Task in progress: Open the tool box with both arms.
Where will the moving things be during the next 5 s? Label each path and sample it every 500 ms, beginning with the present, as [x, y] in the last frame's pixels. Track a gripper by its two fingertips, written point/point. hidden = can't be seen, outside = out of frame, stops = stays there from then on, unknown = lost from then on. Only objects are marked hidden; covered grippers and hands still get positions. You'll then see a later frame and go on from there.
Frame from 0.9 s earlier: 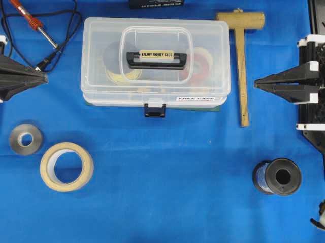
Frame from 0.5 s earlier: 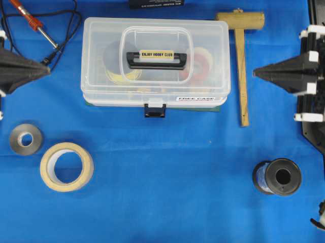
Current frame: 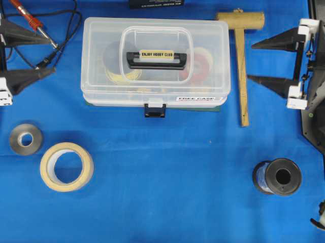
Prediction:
clear plastic toolbox lid: [155, 60] [155, 60] [155, 60] [155, 60] [157, 59] [158, 54] [159, 47] [160, 41] [161, 31] [162, 16] [162, 13]
robot's left gripper: [44, 39]/[47, 74] [58, 40]/[65, 77] [70, 47]/[78, 81] [78, 44]/[86, 77] [81, 44]/[88, 77] [76, 36]/[84, 71] [76, 34]/[84, 70] [76, 23]/[86, 58] [75, 1]/[87, 37] outside/[89, 13] outside
robot's right gripper: [250, 81]/[256, 43] [246, 80]/[254, 47] [235, 83]/[243, 52] [226, 80]/[234, 49] [225, 81]/[233, 49] [227, 75]/[235, 42] [229, 72]/[237, 39] [230, 63]/[240, 30] [233, 39]/[247, 6] [234, 15]/outside outside

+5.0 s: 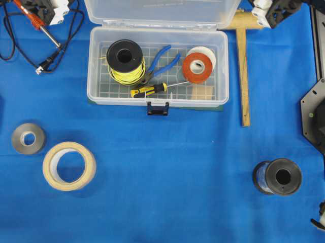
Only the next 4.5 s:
robot's left gripper: outside outside outside outside outside [60, 1]/[73, 36] [70, 46]/[73, 87] [43, 54]/[44, 95] [27, 61]/[27, 101] [27, 62]/[27, 101]
robot's right gripper: outside outside outside outside outside [230, 49]/[242, 15] [225, 104]/[226, 66] [260, 105]/[261, 67] [270, 109]/[272, 74] [269, 109]/[271, 74]

